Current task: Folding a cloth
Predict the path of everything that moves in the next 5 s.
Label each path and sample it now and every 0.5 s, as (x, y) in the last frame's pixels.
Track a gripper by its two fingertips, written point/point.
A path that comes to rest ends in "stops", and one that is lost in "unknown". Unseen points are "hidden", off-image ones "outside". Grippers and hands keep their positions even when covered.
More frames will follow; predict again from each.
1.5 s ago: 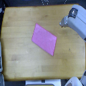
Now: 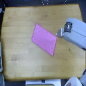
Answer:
robot gripper: (57, 35)/(59, 37) (54, 38)/(57, 40) (51, 41)/(54, 44) (49, 44)/(52, 47) (49, 43)/(52, 46) (50, 43)/(53, 45) (51, 44)/(52, 45) (51, 44)/(52, 44) (52, 44)/(52, 44) (52, 43)/(52, 43) (52, 41)/(52, 42)

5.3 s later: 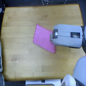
pink cloth: (45, 38) (41, 35) (39, 34) (37, 34) (35, 34) (33, 34) stops
robot gripper: (51, 40)/(51, 41) (43, 34)/(43, 35) (37, 31)/(38, 31) (33, 30)/(34, 31) (30, 32)/(31, 32) (28, 33)/(29, 33) (27, 32)/(28, 33) (26, 31)/(29, 33) (25, 29)/(29, 33) (24, 26)/(28, 30) (23, 22)/(27, 25)

